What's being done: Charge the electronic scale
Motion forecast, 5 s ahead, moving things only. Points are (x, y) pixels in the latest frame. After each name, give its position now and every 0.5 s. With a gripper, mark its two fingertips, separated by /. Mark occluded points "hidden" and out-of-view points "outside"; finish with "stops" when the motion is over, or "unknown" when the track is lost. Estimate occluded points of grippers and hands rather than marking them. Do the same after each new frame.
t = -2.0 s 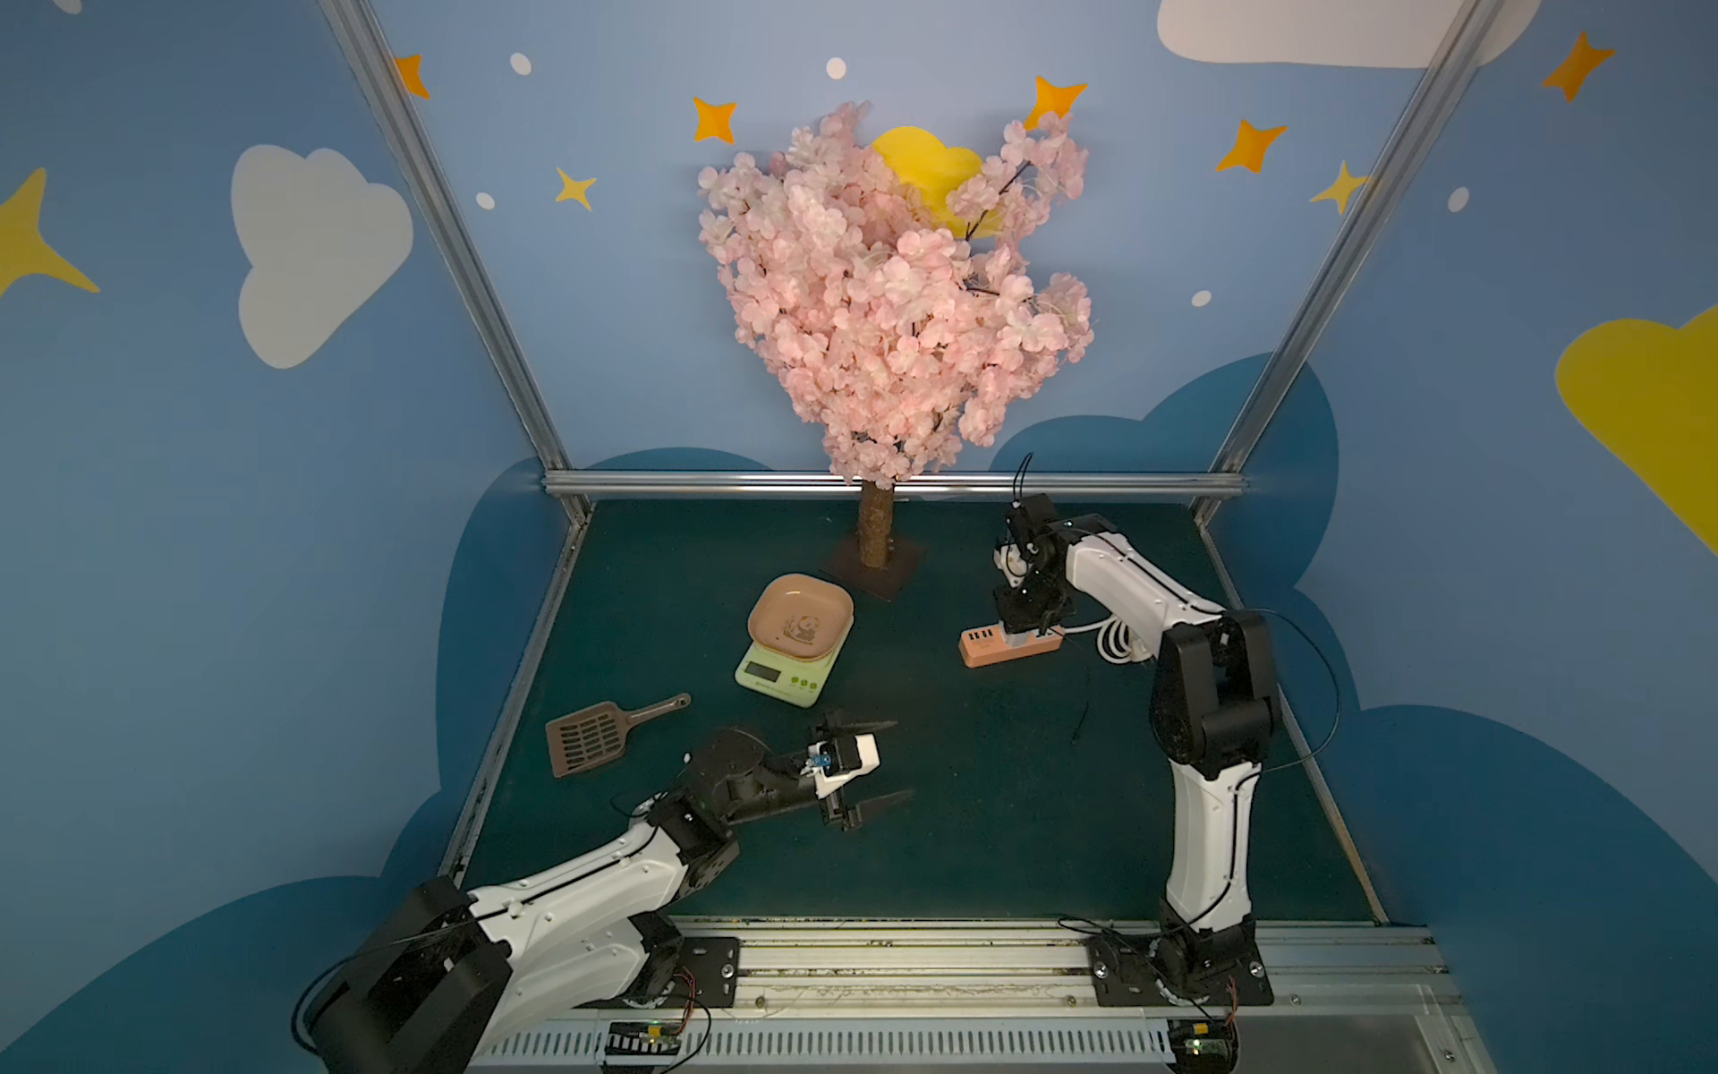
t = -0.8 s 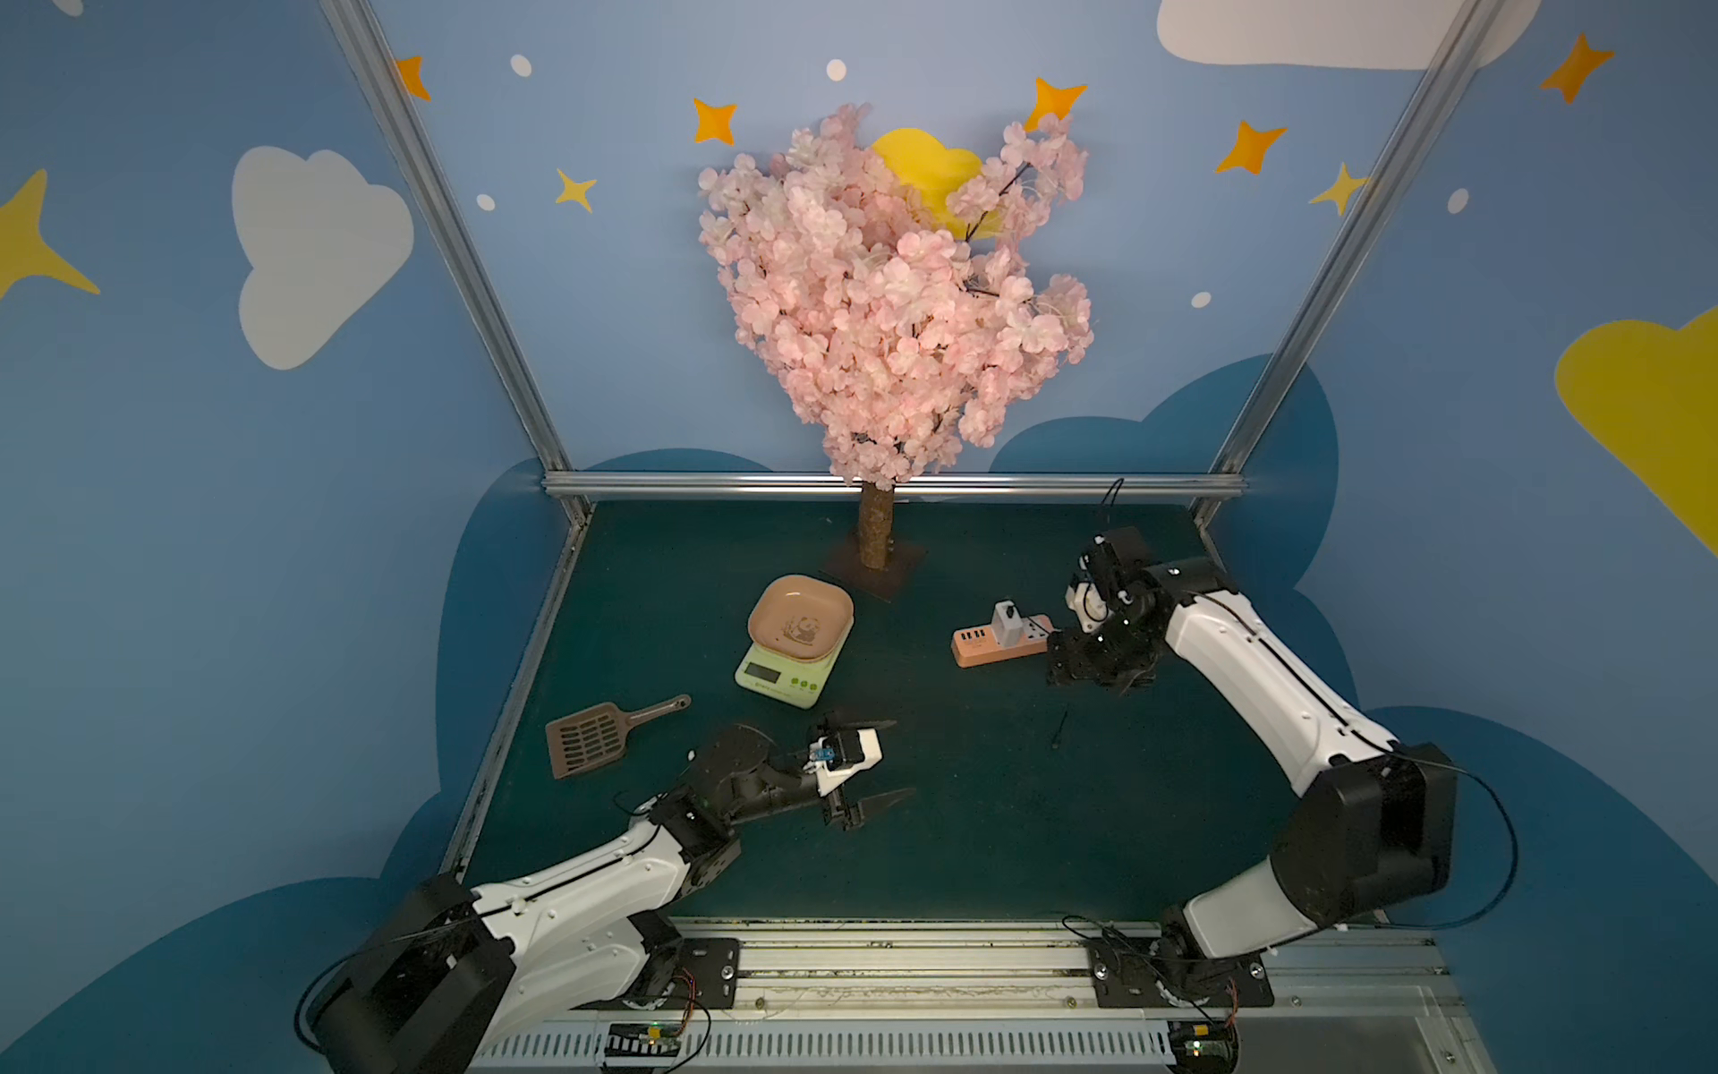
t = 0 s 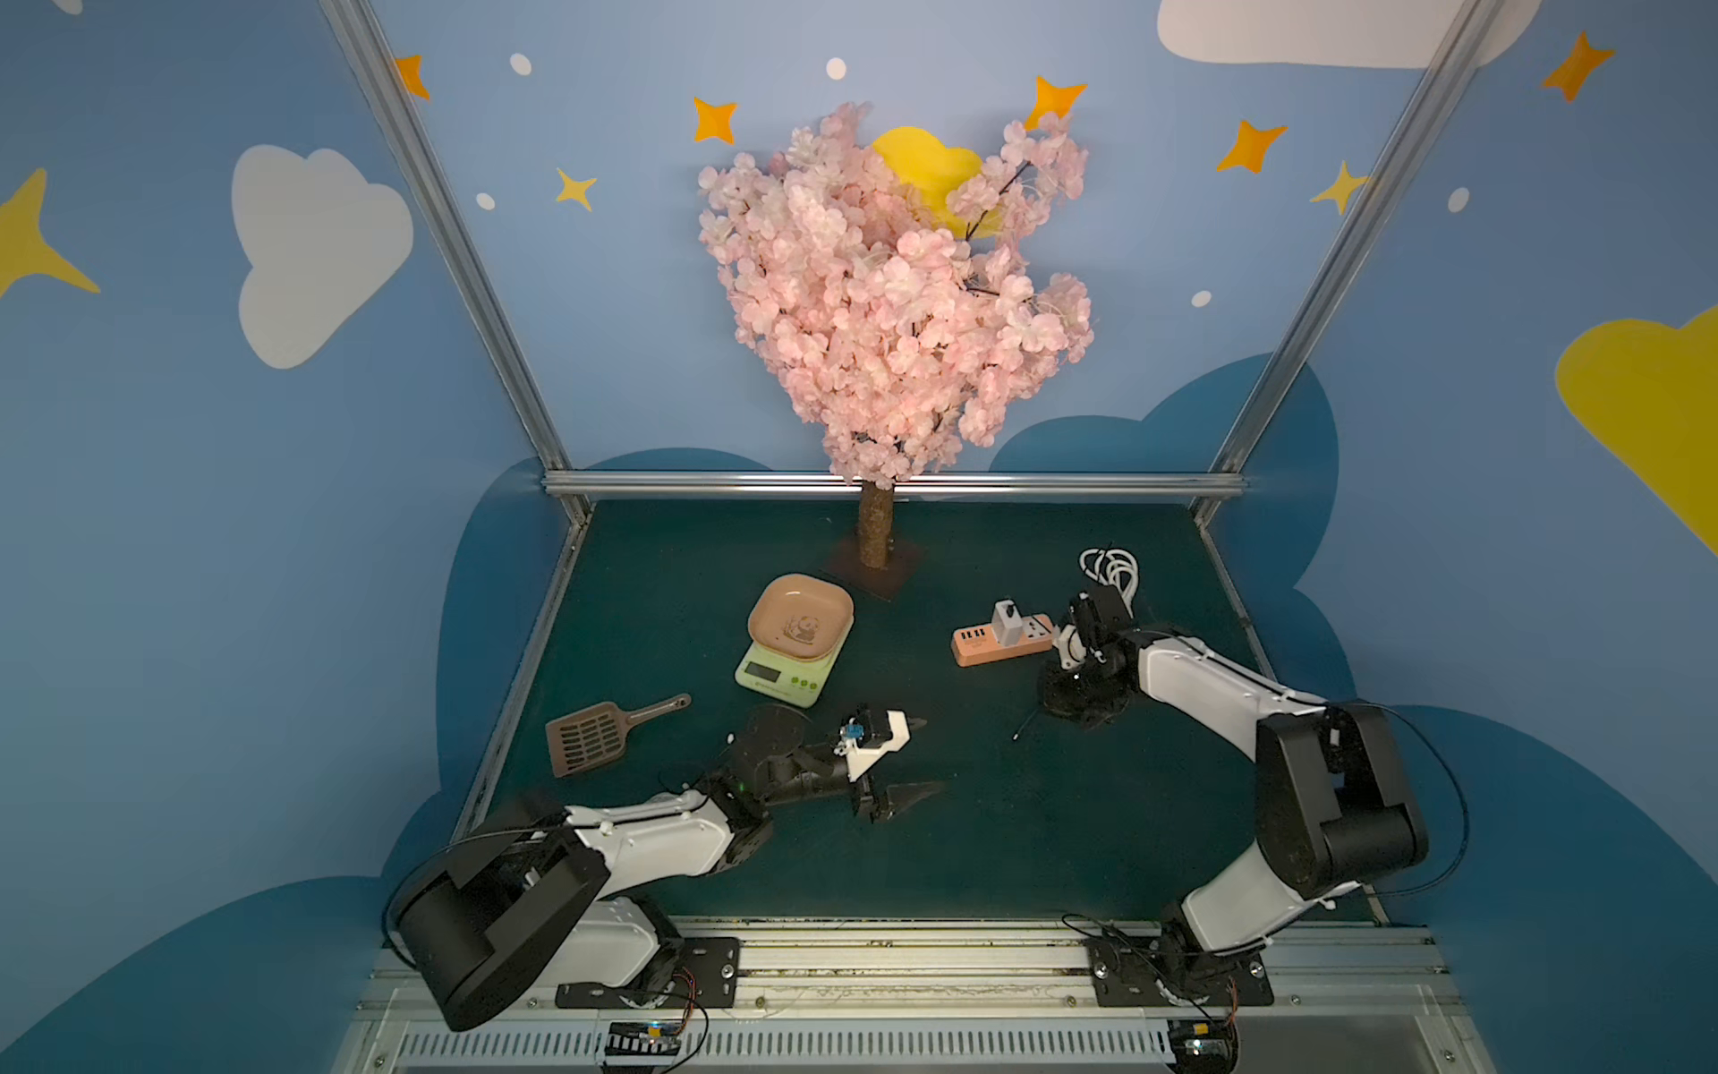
left gripper: (942, 784)/(929, 720) (956, 720)/(934, 677) (937, 677)/(921, 658) (946, 668)/(934, 656) (953, 682)/(945, 674) (956, 693)/(948, 682) (958, 695)/(950, 685) (961, 695)/(953, 685) (961, 695)/(953, 685) (973, 698)/(965, 685) (959, 704)/(954, 688)
right gripper: (1047, 712)/(1039, 695) (1015, 671)/(1009, 661) (980, 658)/(977, 650) (975, 656)/(973, 648) (1001, 677)/(999, 663) (1015, 717)/(1012, 698) (1009, 703)/(1007, 693) (1012, 701)/(1009, 693) (1020, 687)/(1017, 677) stops

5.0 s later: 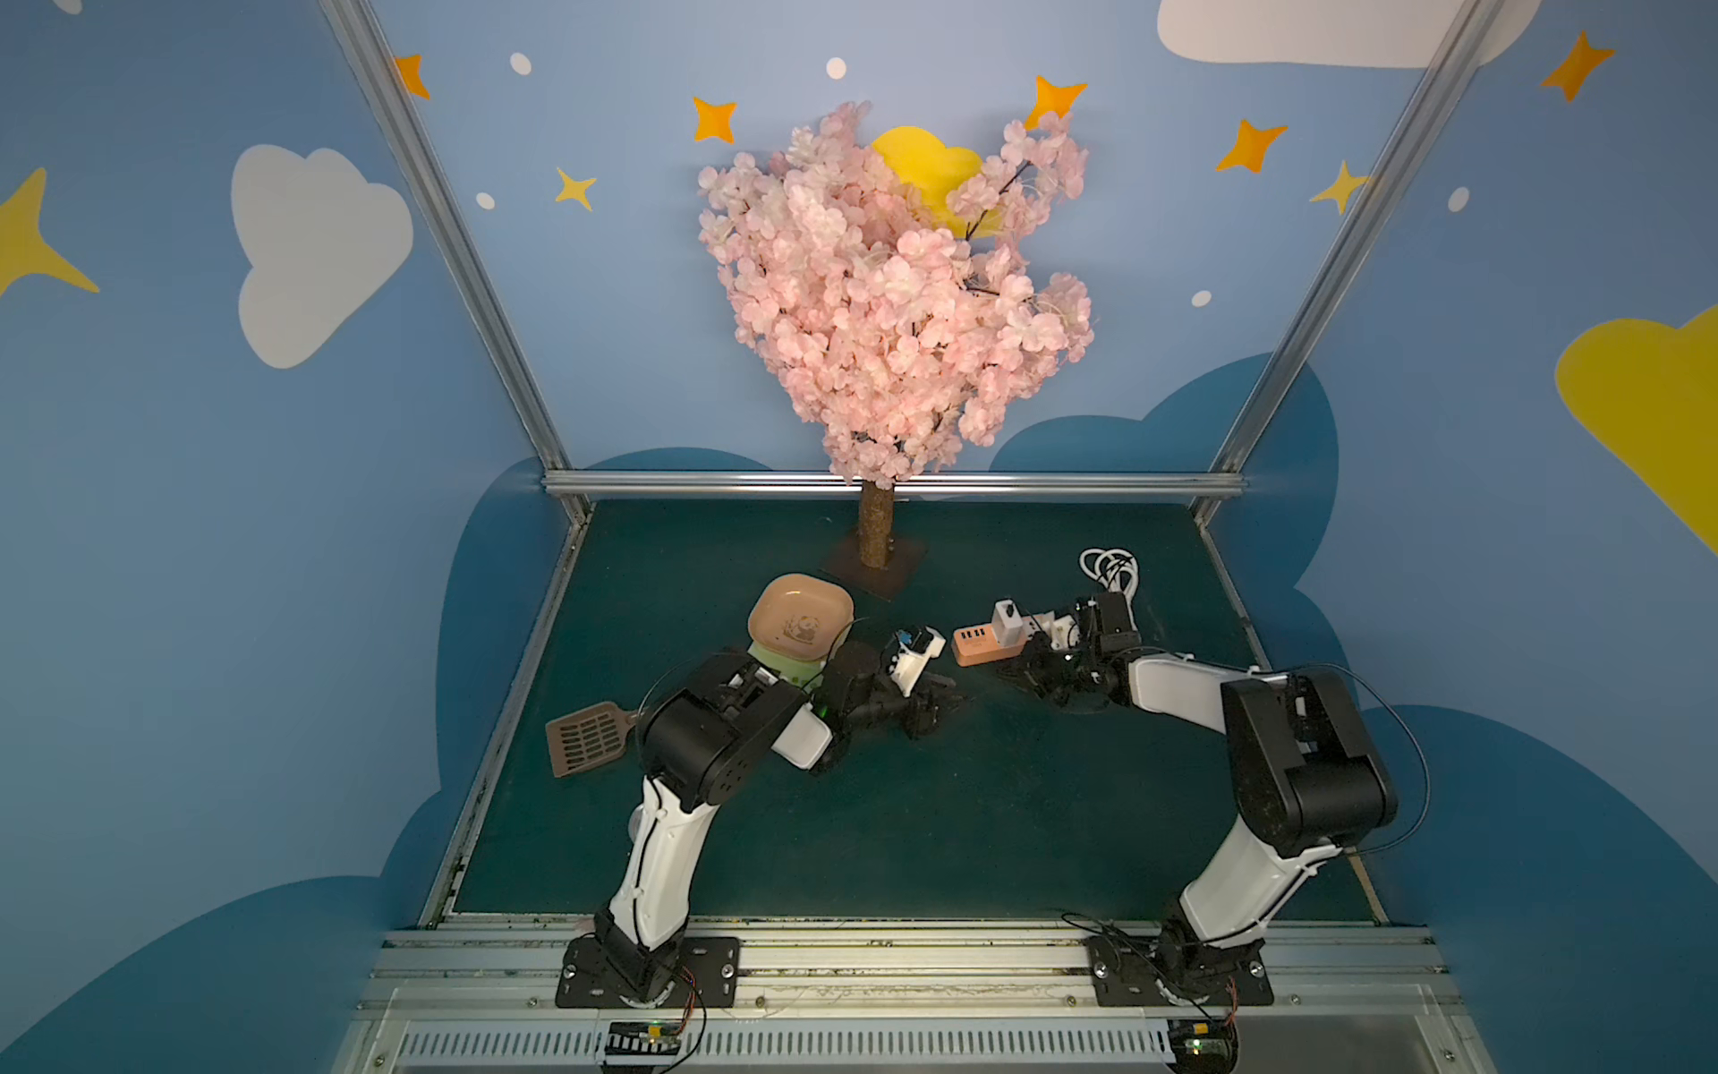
left gripper: (958, 703)/(953, 687) (964, 712)/(961, 698) (964, 711)/(962, 698) (969, 708)/(966, 698) (968, 706)/(963, 697) (968, 697)/(963, 690) (977, 666)/(974, 661) (991, 658)/(988, 652) stops
right gripper: (1017, 677)/(1015, 666) (1012, 677)/(1009, 666) (1012, 677)/(1009, 666) (1012, 678)/(1009, 662) (1033, 668)/(1030, 649) (1041, 661)/(1039, 639) (999, 663)/(1001, 636) (985, 661)/(991, 634) (980, 661)/(985, 636) stops

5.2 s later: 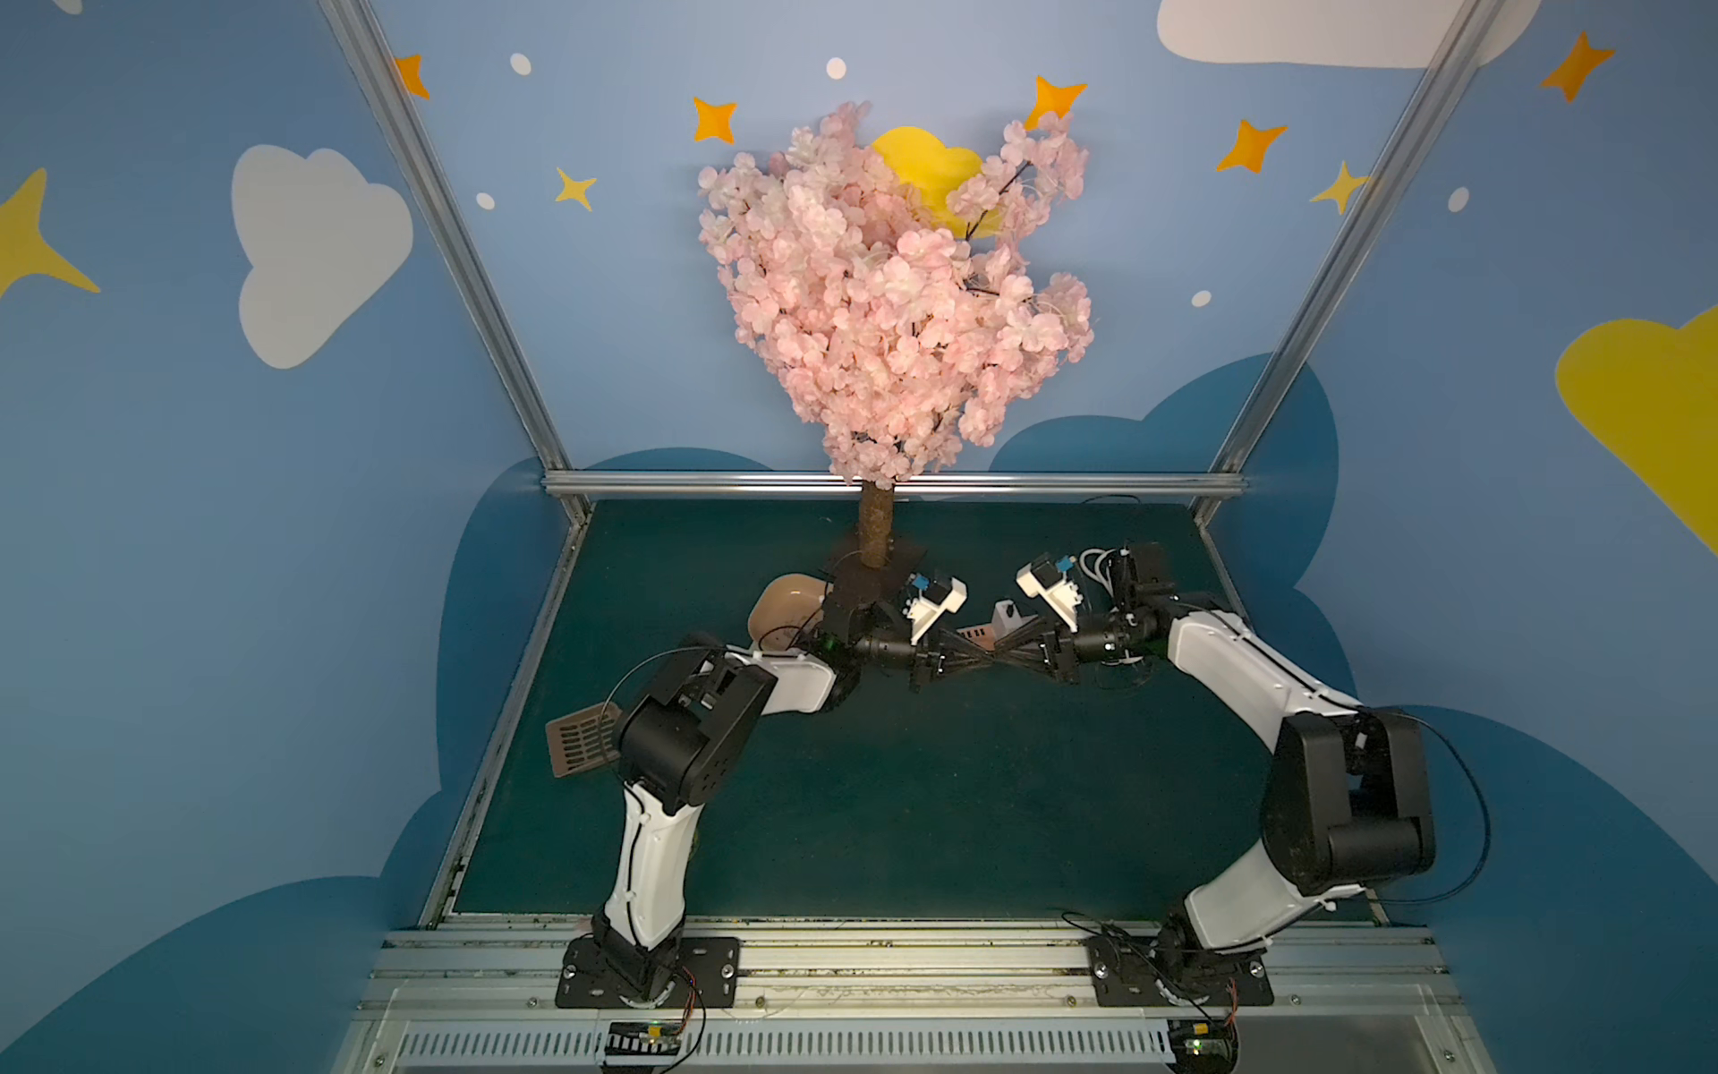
green electronic scale with tan bowl: (795, 642) (795, 642) (795, 642) (797, 642) (827, 644) (861, 633) (900, 609) (911, 605) stops
left gripper: (999, 655)/(996, 650) (966, 635)/(960, 621) (865, 598)/(857, 584) (790, 606)/(785, 587) (798, 627)/(798, 612) (820, 631)/(823, 618) (857, 613)/(862, 602) (868, 609)/(873, 599) stops

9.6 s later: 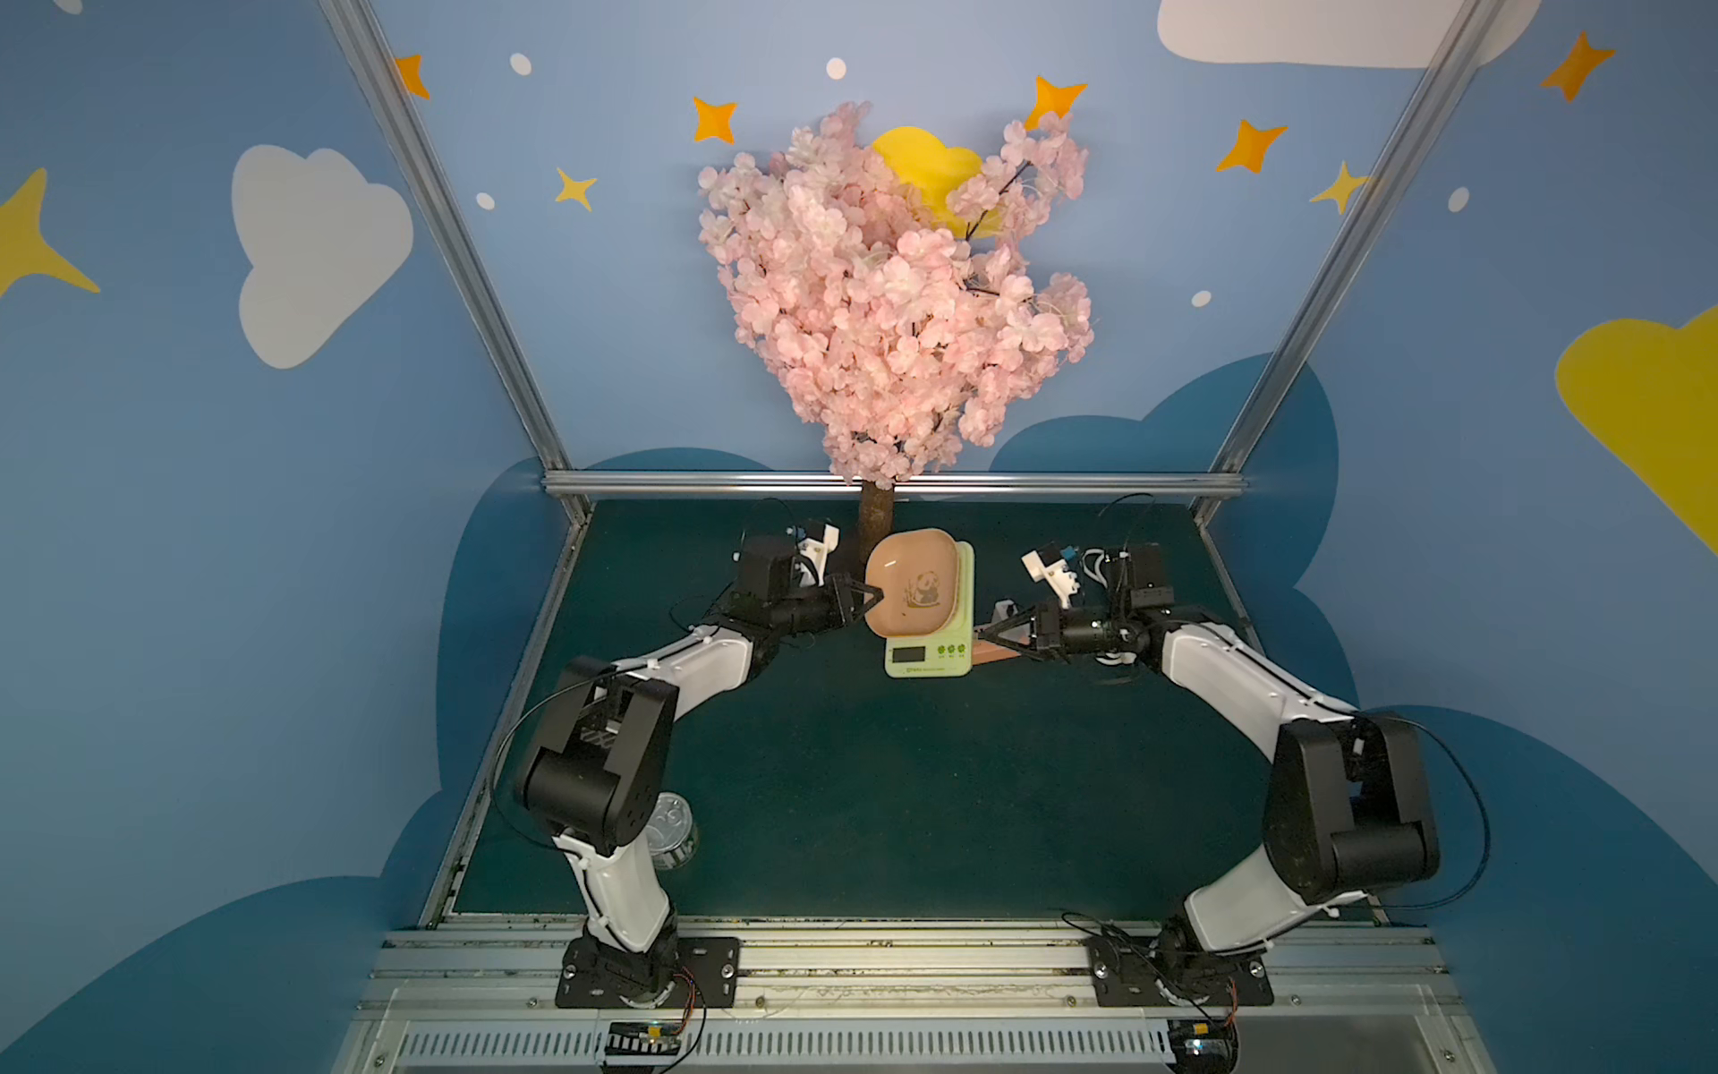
green electronic scale with tan bowl: (921, 601) (923, 604) (923, 604) (923, 604) (925, 606) (927, 605) (929, 603) (931, 608) (933, 614) (931, 635) (911, 665)
left gripper: (880, 601)/(886, 591) (880, 601)/(886, 591) (880, 601)/(886, 591) (880, 601)/(886, 591) (882, 601)/(887, 591) (884, 600)/(889, 589) (886, 597)/(892, 586) (889, 600)/(894, 589) (890, 609)/(896, 599) (888, 631)/(893, 620) (868, 659)/(874, 646)

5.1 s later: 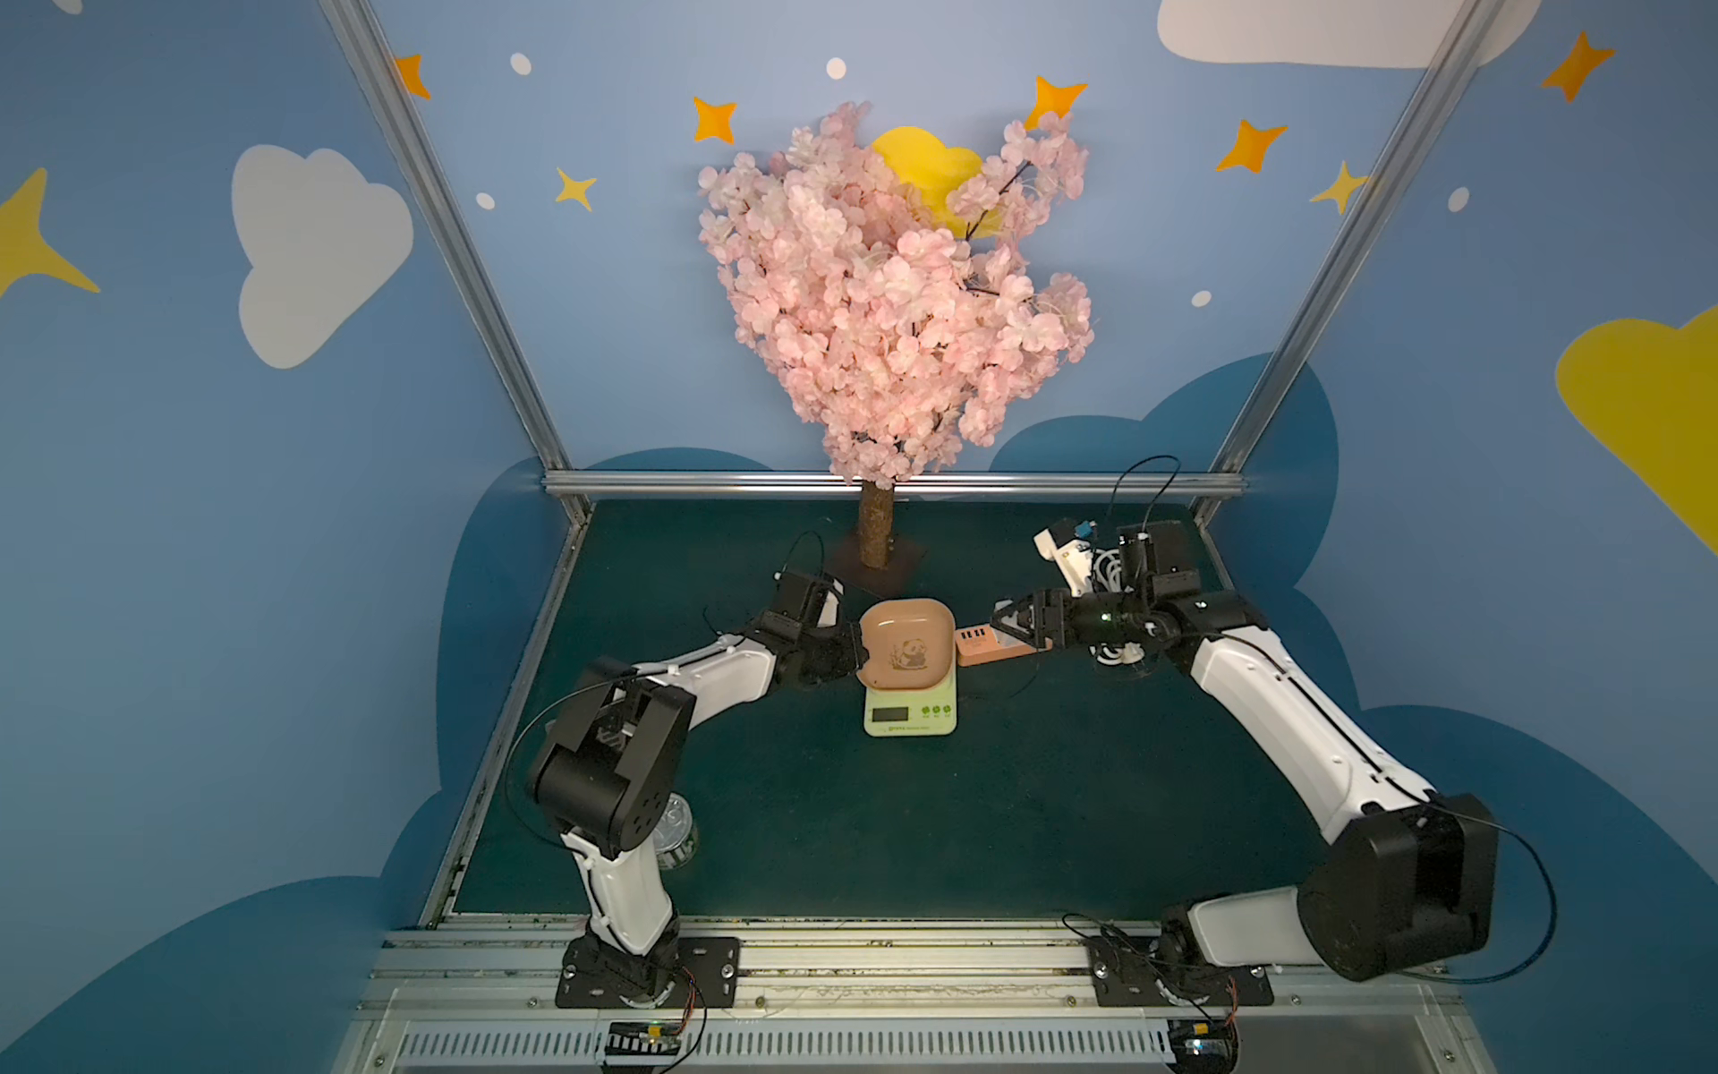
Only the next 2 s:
left gripper: (864, 663)/(870, 650) (866, 660)/(872, 642) (870, 658)/(875, 639) (813, 675)/(815, 652) (757, 693)/(755, 665)
right gripper: (991, 626)/(996, 604) (1060, 648)/(1064, 615) (1095, 661)/(1098, 626) (1095, 680)/(1098, 646) (1095, 700)/(1098, 667)

